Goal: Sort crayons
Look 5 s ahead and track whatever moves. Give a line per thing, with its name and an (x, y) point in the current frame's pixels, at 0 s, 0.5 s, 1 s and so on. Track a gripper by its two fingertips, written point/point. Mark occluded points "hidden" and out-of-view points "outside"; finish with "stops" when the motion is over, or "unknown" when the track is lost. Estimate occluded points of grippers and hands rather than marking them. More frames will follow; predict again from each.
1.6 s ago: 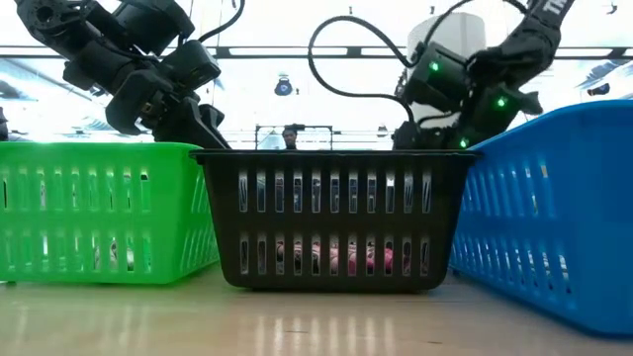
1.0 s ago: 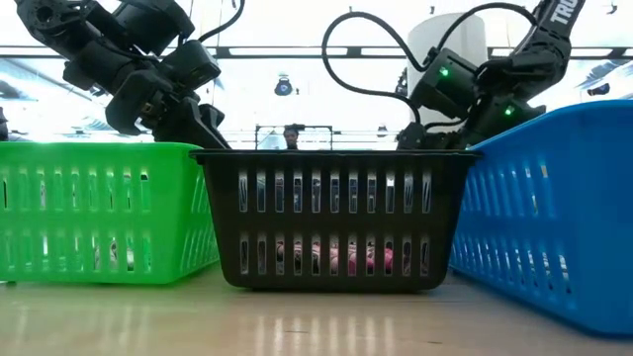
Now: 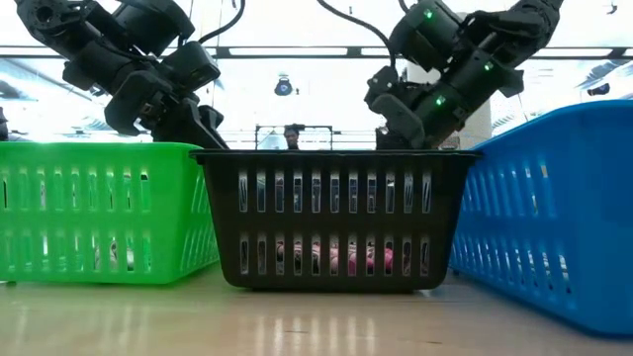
light pink crayon: hidden hidden hidden (328, 59) (331, 128) (333, 196) (334, 251) (331, 251) stops
robot's left gripper: (235, 160)/(229, 159) (235, 160)/(229, 159) (235, 160)/(229, 159) (235, 160)/(229, 159) (235, 160)/(229, 159) (234, 160)/(229, 159) (234, 160)/(229, 159) (228, 201)/(220, 204) (259, 216)/(250, 219) (269, 216)/(260, 220) (268, 243)/(259, 247)
robot's right gripper: (357, 188)/(358, 189) (325, 134)/(326, 136) (309, 81)/(310, 85) (308, 49)/(309, 55) (309, 118)/(308, 122) (310, 184)/(310, 187) (306, 172)/(306, 178) (346, 144)/(348, 146) (349, 135)/(351, 137) (347, 132)/(349, 134) (344, 130)/(346, 132)

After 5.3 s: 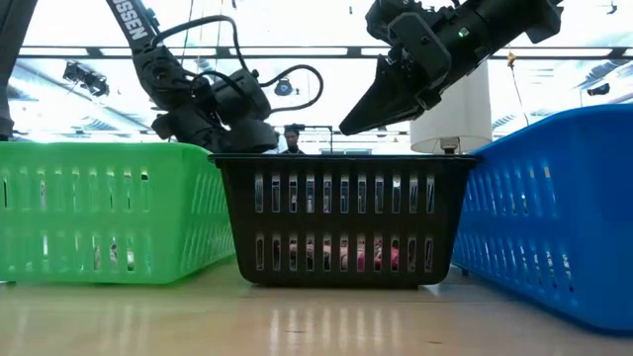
green plastic basket: (111, 212) (111, 212) (111, 212) (111, 212) (112, 206) (120, 175) (127, 145) (122, 142) (110, 169) (109, 201) (109, 210)
robot's left gripper: (264, 245)/(254, 249) (254, 248)/(254, 248) (256, 221)/(255, 221) (256, 179)/(256, 179) (231, 159)/(229, 159) (184, 175)/(181, 175) (176, 196)/(173, 196) (172, 187)/(168, 187) (176, 179)/(147, 181) (182, 165)/(155, 168) (183, 142)/(163, 145)
robot's right gripper: (343, 129)/(345, 131) (343, 128)/(345, 130) (351, 142)/(353, 143) (384, 202)/(388, 201) (397, 217)/(403, 215) (390, 204)/(397, 204) (387, 203)/(393, 202) stops

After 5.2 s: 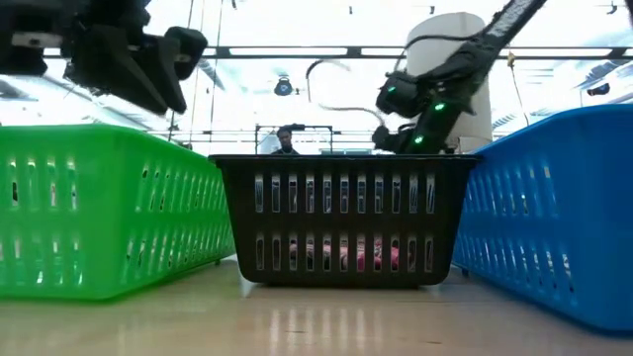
magenta crayon: hidden hidden hidden hidden hidden hidden hidden hidden (315, 142) (314, 119) (371, 105)
robot's left gripper: (183, 110)/(167, 112) (187, 98)/(173, 97) (182, 110)/(168, 109) (181, 111)/(167, 110) (181, 111)/(167, 110) (180, 113)/(166, 111) (178, 116)/(164, 115) (178, 116)/(164, 115) (179, 116)/(165, 115) (179, 116)/(165, 115) (184, 108)/(171, 106)
robot's right gripper: (386, 208)/(392, 207) (382, 216)/(388, 214) (393, 226)/(399, 225) (383, 229)/(387, 228) (383, 231)/(384, 230) (371, 222)/(373, 222) (339, 194)/(340, 194) (312, 166)/(313, 167) (296, 140)/(297, 142) (282, 107)/(284, 110) (338, 107)/(339, 111)

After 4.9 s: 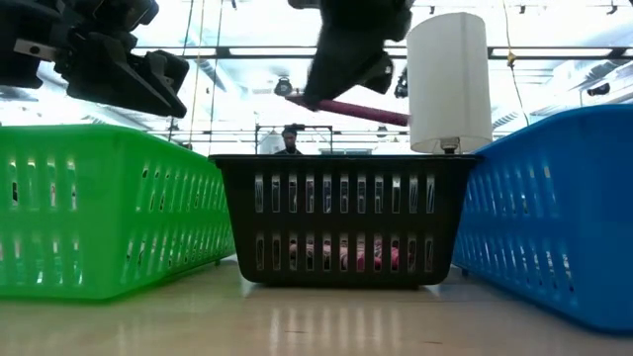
magenta crayon: (351, 110) (450, 86) (552, 85) (613, 84) hidden hidden hidden hidden hidden hidden hidden
robot's left gripper: (182, 112)/(168, 110) (203, 72)/(190, 72) (233, 76)/(227, 77) (250, 72)/(246, 72) (253, 67)/(250, 66) (251, 71)/(249, 71) (247, 85)/(243, 85) (239, 105)/(234, 105) (227, 126)/(222, 126) (211, 143)/(205, 143) (208, 147)/(202, 147)
robot's right gripper: (314, 100)/(315, 104) (406, 88)/(407, 91) (522, 95)/(523, 97) outside outside outside (586, 131)/(589, 128) (458, 147)/(459, 145) (379, 186)/(381, 184) (368, 229)/(374, 227) (380, 242)/(387, 240)

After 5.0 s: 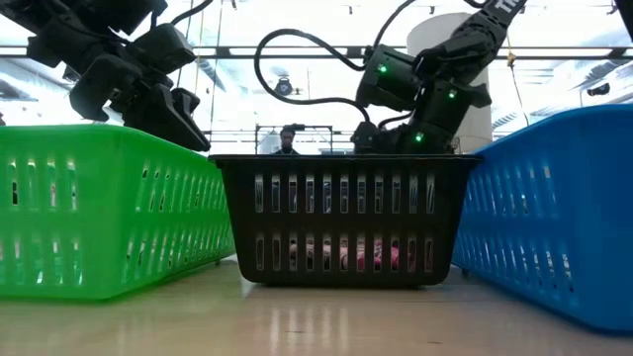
robot's left gripper: (208, 147)/(202, 147) (207, 148)/(201, 148) (207, 148)/(201, 148) (207, 148)/(201, 148) (216, 137)/(210, 137) (231, 114)/(226, 114) (233, 110)/(228, 110) stops
robot's right gripper: (380, 242)/(387, 240) (385, 242)/(386, 242) (373, 219)/(374, 219) (383, 190)/(385, 189) (455, 191)/(457, 191) (523, 143)/(526, 144) outside outside outside outside outside

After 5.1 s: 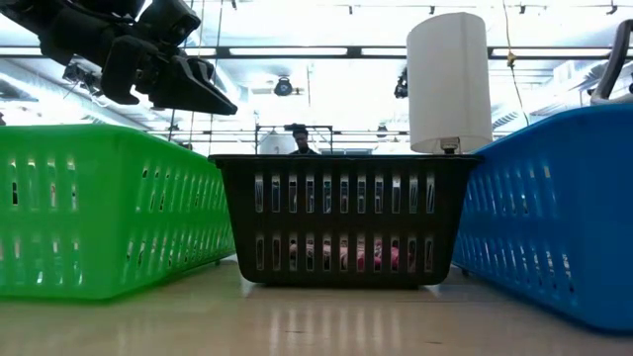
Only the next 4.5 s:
robot's left gripper: (235, 109)/(230, 110) (235, 109)/(230, 110) (223, 128)/(218, 128) (209, 134)/(203, 132) (199, 124)/(190, 122) (190, 142)/(181, 139) (176, 168)/(168, 166) (168, 179)/(159, 177) stops
robot's right gripper: outside outside (590, 116)/(601, 117) (466, 122)/(473, 122) (395, 134)/(401, 134) (338, 142)/(343, 142) (316, 212)/(320, 211) (310, 218)/(314, 217) (316, 232)/(320, 232) (320, 235)/(323, 235)

